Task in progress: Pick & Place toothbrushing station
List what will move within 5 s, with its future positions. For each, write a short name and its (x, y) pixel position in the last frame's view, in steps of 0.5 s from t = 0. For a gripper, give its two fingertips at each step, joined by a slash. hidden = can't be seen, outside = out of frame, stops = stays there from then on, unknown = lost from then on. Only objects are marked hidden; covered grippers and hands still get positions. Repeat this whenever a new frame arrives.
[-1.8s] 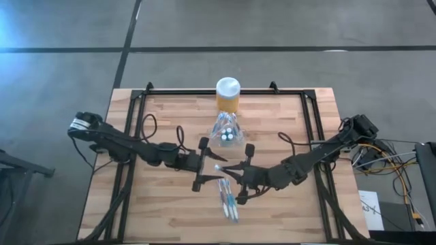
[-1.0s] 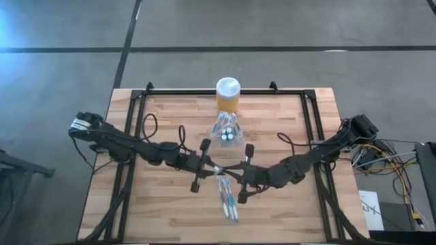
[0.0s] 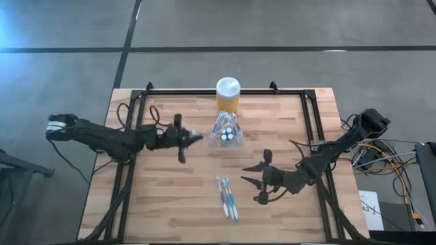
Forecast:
blue and white toothbrush: (198, 140) (206, 131) (212, 129) (211, 131) stops
blue and white toothbrush: (232, 199) (232, 199) (232, 199) (232, 199) (232, 199) (232, 199) (232, 199) (232, 199) (232, 199) (240, 191) (235, 184)
robot's left gripper: (203, 135)/(203, 136) (211, 125)/(211, 126) (214, 126)/(214, 127) (213, 126)/(214, 129) (206, 121)/(209, 129) (181, 132)/(178, 144) (175, 148)/(175, 149) stops
robot's right gripper: (241, 176)/(242, 169) (245, 175)/(245, 174) (244, 176)/(244, 176) (244, 176)/(244, 176) (243, 179)/(243, 179) (241, 183)/(241, 183) (236, 187)/(236, 186) (230, 195)/(233, 188) (229, 194)/(233, 188) (238, 189)/(238, 189) (234, 182)/(234, 182)

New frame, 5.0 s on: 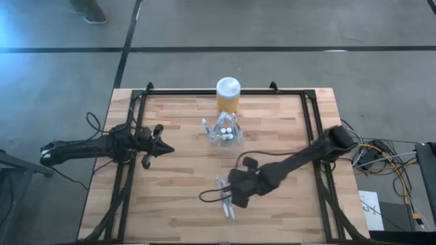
blue and white toothbrush: (235, 184) (240, 166) (248, 133) (241, 129) (237, 129) stops
robot's right gripper: (234, 182)/(234, 182) (236, 163)/(236, 163) (251, 129)/(251, 129) (243, 123)/(243, 122) (239, 128)/(239, 128) (238, 132)/(241, 129) (242, 156)/(245, 149) (231, 194)/(234, 187) (225, 198)/(229, 189) (230, 196)/(233, 188) (238, 195)/(238, 194)

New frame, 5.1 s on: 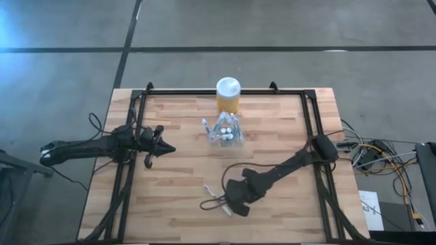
teal and white toothbrush: hidden hidden (246, 172) (231, 164) (222, 162) (219, 163) (219, 164) (209, 160) (194, 154) (179, 148) (174, 150)
robot's left gripper: (176, 150)/(176, 151) (176, 149)/(176, 149) (178, 151)/(178, 153) (193, 151)/(191, 162) (217, 151)/(215, 166) (227, 160)/(224, 173) (224, 164)/(224, 166) (219, 163)/(219, 165) (200, 141)/(200, 142) (182, 145)/(182, 146) (177, 148)/(177, 150)
robot's right gripper: (240, 195)/(240, 194) (250, 182)/(250, 182) (246, 170)/(246, 170) (233, 163)/(233, 162) (221, 162)/(221, 162) (221, 162)/(221, 162) (221, 161)/(221, 161) (223, 163)/(224, 157) (238, 173)/(239, 166) (262, 157)/(262, 157) (277, 149)/(277, 149)

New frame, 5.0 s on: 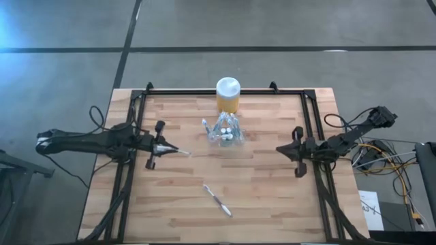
blue and white toothbrush: (208, 131) (208, 131) (208, 131) (210, 131) (215, 129) (217, 126) stops
teal and white toothbrush: (174, 150) (169, 148) (170, 140) (201, 136) (211, 129) stops
robot's left gripper: (177, 148)/(177, 150) (174, 148)/(174, 149) (177, 140)/(177, 141) (206, 132)/(206, 133) (217, 126)/(217, 127) (217, 129)/(217, 130) (211, 128)/(213, 132) (196, 136)/(196, 144) (175, 138)/(175, 139) (173, 146)/(173, 146) (172, 150)/(172, 151)
robot's right gripper: (277, 149)/(277, 149) (278, 149)/(278, 149) (278, 149)/(278, 148) (280, 147)/(280, 147) (279, 148)/(279, 148) (279, 148)/(279, 148) (278, 148)/(278, 148) (278, 149)/(278, 149) (276, 147)/(276, 147) (270, 152)/(270, 151) (242, 169)/(242, 168)

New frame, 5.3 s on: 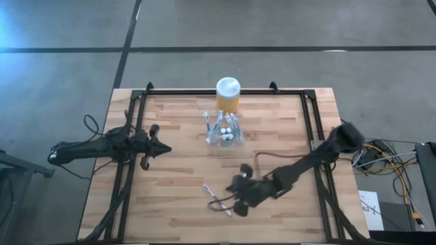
purple and white toothbrush: (218, 201) (218, 200) (218, 200) hidden hidden (212, 185) (209, 174) stops
robot's left gripper: (172, 150)/(172, 151) (172, 153)/(172, 154) (171, 157)/(171, 158) (171, 157)/(171, 157) (170, 159)/(170, 160) (169, 166)/(168, 167) (177, 165)/(175, 168) (191, 165)/(187, 173) (206, 167)/(203, 176) (210, 170)/(207, 177) (208, 174)/(208, 175)
robot's right gripper: (228, 188)/(228, 188) (213, 203)/(217, 195) (215, 203)/(219, 195) (216, 199)/(216, 198) (195, 201)/(195, 200) (208, 186)/(208, 186) (208, 175)/(208, 174) stops

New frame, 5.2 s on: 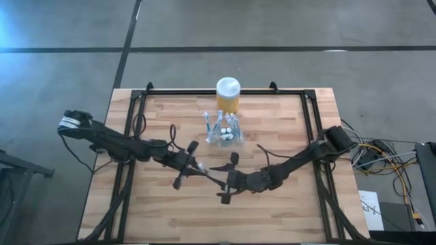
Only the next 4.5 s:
purple and white toothbrush: (208, 176) (207, 158) (205, 140) (208, 135) stops
robot's left gripper: (208, 173)/(207, 174) (200, 146)/(200, 147) (205, 131)/(206, 132) (209, 130)/(209, 130) (210, 131)/(210, 133) (202, 129)/(206, 138) (186, 146)/(184, 155) (173, 133)/(173, 133) (161, 129)/(161, 130) (171, 144)/(171, 144)
robot's right gripper: (208, 176)/(209, 169) (226, 182)/(228, 173) (233, 188)/(233, 188) (233, 188)/(233, 188) (233, 188)/(233, 188) (233, 188)/(233, 188) (234, 190)/(234, 190) (250, 166)/(250, 166) (277, 145)/(277, 145) (277, 143)/(277, 143)

